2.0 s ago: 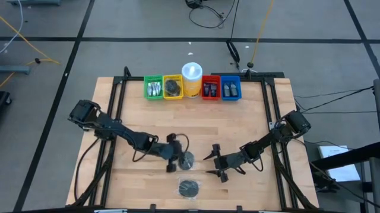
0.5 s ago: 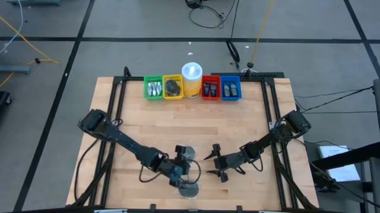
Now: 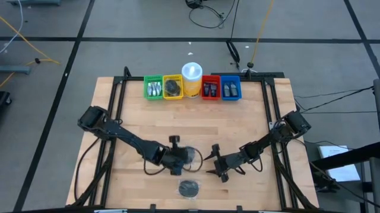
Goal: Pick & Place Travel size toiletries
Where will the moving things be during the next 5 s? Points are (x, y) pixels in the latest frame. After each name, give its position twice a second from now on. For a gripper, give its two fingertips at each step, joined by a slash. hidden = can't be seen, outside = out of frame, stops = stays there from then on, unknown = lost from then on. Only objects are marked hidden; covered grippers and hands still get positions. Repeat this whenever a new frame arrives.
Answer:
dark round plastic-wrapped disc: (187, 155) (188, 156) (188, 154) (188, 154) (201, 155) (214, 149) (206, 137) (187, 109) (172, 87) stops
robot's left gripper: (186, 153)/(186, 154) (180, 150)/(180, 150) (183, 151)/(183, 151) (184, 148)/(184, 148) (188, 149)/(188, 150) (206, 138)/(207, 150) (212, 143)/(211, 151) (206, 140)/(206, 141) (172, 89)/(173, 90) (171, 85)/(172, 85) (170, 79)/(174, 81)
robot's right gripper: (206, 171)/(203, 160) (199, 163)/(195, 154) (193, 157)/(191, 150) (193, 157)/(193, 157) (207, 156)/(207, 156) (222, 151)/(222, 151) (221, 149)/(221, 149) (221, 149)/(220, 145) (220, 149)/(219, 140) stops

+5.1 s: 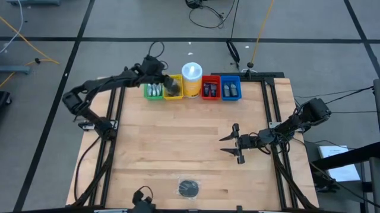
dark round plastic-wrapped disc: (188, 189) (188, 189) (188, 189) (188, 189) (188, 189) (189, 186) (192, 182) (196, 172) (203, 159) (202, 157) (197, 156)
robot's left gripper: (167, 78)/(172, 80) (166, 87)/(166, 87) (170, 89)/(170, 89) (173, 94)/(174, 94) (177, 161)/(177, 161) (181, 181)/(181, 181) (183, 173)/(183, 173) (188, 160)/(188, 163) (199, 159)/(198, 163) (210, 152)/(209, 163) (207, 156)/(207, 156)
robot's right gripper: (220, 148)/(219, 140) (220, 148)/(219, 140) (220, 148)/(219, 140) (218, 158)/(216, 150) (212, 184)/(207, 177) (201, 187)/(194, 180) (196, 182)/(192, 176) (198, 176)/(197, 174) (208, 158)/(208, 157) (208, 158)/(208, 156) (209, 159)/(209, 154)

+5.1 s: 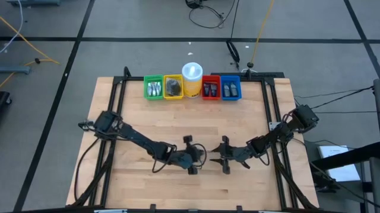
dark round plastic-wrapped disc: (197, 156) (186, 123) (175, 89) (173, 84) (173, 86) stops
robot's left gripper: (205, 152)/(205, 153) (173, 113)/(173, 113) (170, 82)/(171, 82) (170, 81)/(174, 81) (170, 79)/(174, 80) (175, 87)/(175, 87) (175, 88)/(175, 88) (178, 117)/(178, 118) (179, 127)/(179, 127) stops
robot's right gripper: (209, 159)/(210, 152) (209, 158)/(210, 151) (209, 156)/(209, 150) (209, 156)/(209, 150) (209, 156)/(209, 150) (209, 156)/(209, 150) (212, 156)/(212, 150) (229, 143)/(229, 143) (237, 140)/(237, 140) (239, 136)/(239, 136) (239, 136)/(239, 136)

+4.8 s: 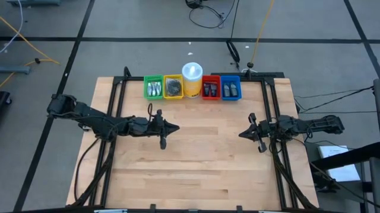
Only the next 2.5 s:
robot's left gripper: (180, 127)/(180, 128) (180, 127)/(180, 128) (176, 130)/(176, 131) (156, 127)/(156, 128) (149, 126)/(149, 127) (148, 128)/(148, 129)

